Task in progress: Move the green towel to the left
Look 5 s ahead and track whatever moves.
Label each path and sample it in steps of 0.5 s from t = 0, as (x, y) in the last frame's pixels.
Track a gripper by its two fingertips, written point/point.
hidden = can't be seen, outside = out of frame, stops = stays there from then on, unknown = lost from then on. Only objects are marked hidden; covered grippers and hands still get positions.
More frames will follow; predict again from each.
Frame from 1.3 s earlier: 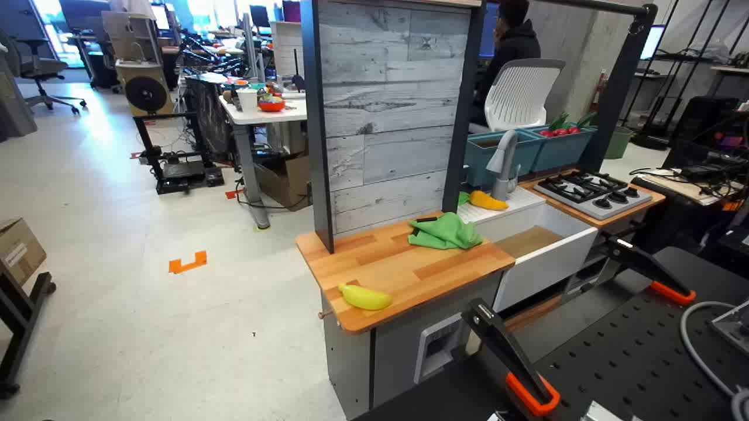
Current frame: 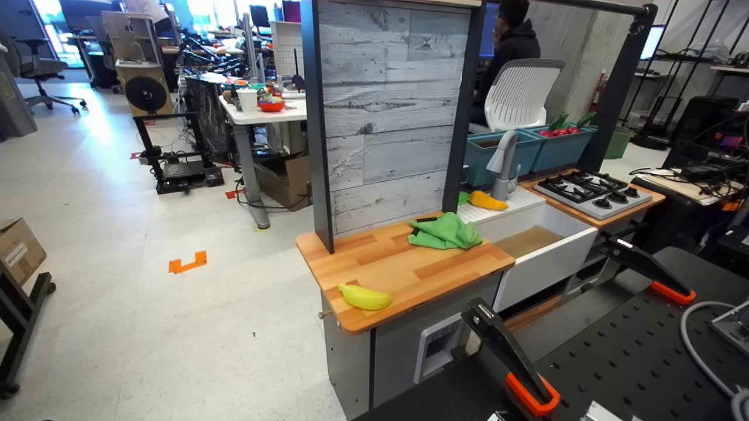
green towel: (445, 233) (445, 233) (445, 233) (445, 233) (445, 233) (445, 233) (445, 233) (445, 233) (442, 233) (432, 235) (423, 237)
gripper: outside outside outside (578, 50)/(536, 48) (528, 128)/(492, 132) (500, 170)/(467, 173) (489, 199)/(458, 202) (479, 221)/(449, 226) (472, 236)/(443, 244) (465, 237)/(438, 249) (445, 242)/(420, 258)

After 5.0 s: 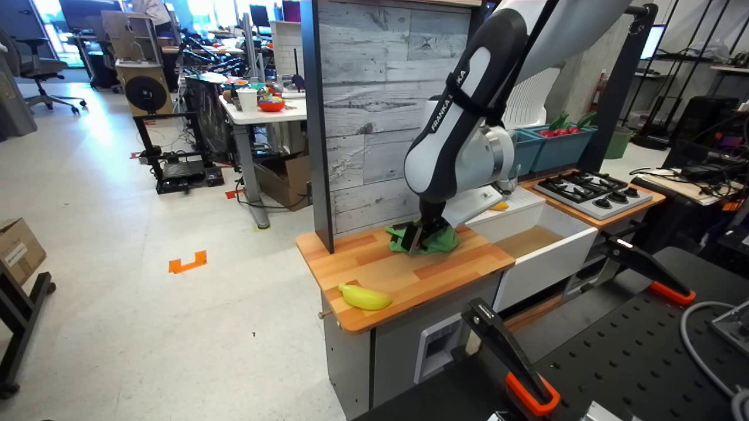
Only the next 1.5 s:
green towel: (423, 237) (400, 248) (375, 262) (365, 269)
gripper: (445, 242)/(420, 258) (424, 249)/(399, 269) (401, 262)/(374, 284) (392, 260)/(363, 283)

